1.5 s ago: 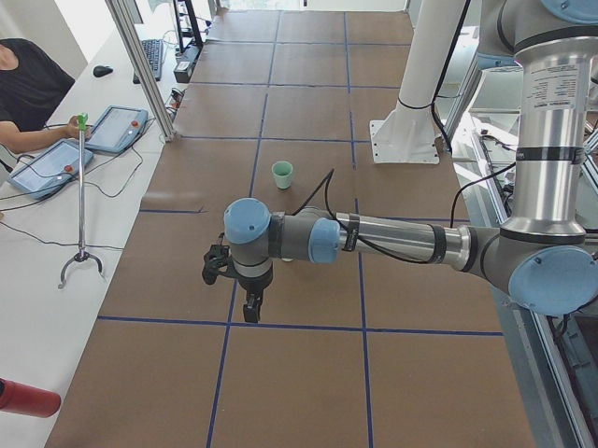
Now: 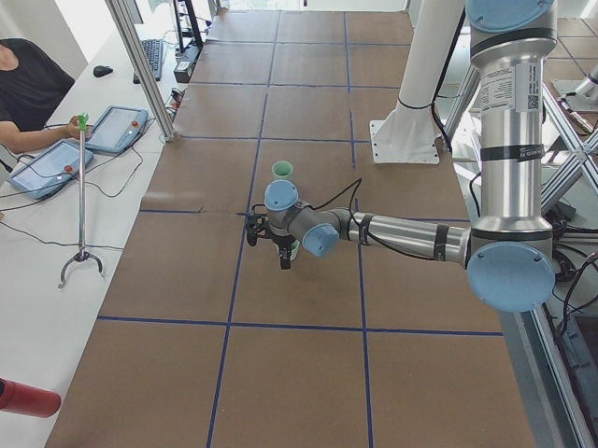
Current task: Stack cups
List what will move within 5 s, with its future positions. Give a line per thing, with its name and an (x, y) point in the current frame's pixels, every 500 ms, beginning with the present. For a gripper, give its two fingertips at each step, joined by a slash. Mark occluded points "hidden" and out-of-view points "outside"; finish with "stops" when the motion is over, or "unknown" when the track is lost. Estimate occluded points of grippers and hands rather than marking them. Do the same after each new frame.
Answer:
light green cup: (286, 246) (286, 246) (286, 240) (288, 221) (280, 186) (281, 168) (282, 152) (282, 156) (282, 159) (282, 166) (282, 171)
robot's left gripper: (286, 266)/(285, 241) (290, 267)/(290, 244) (289, 256)/(289, 250) (288, 231)/(288, 230) (282, 196)/(282, 195) (281, 162)/(281, 162) (285, 160)/(285, 160) (286, 164)/(286, 163) (285, 166)/(285, 166) (284, 169)/(283, 164) (279, 170)/(273, 152)

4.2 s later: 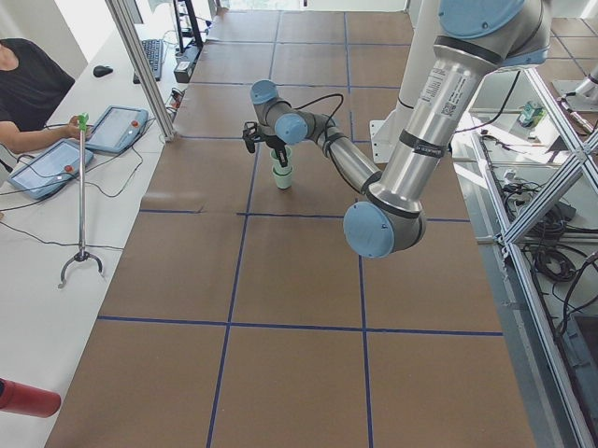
robot's left gripper: (285, 167)/(284, 166) (284, 171)/(280, 159) (272, 173)/(266, 153) (251, 203)/(252, 181) (236, 266)/(245, 238) (245, 322)/(255, 291) (251, 330)/(259, 298) stops

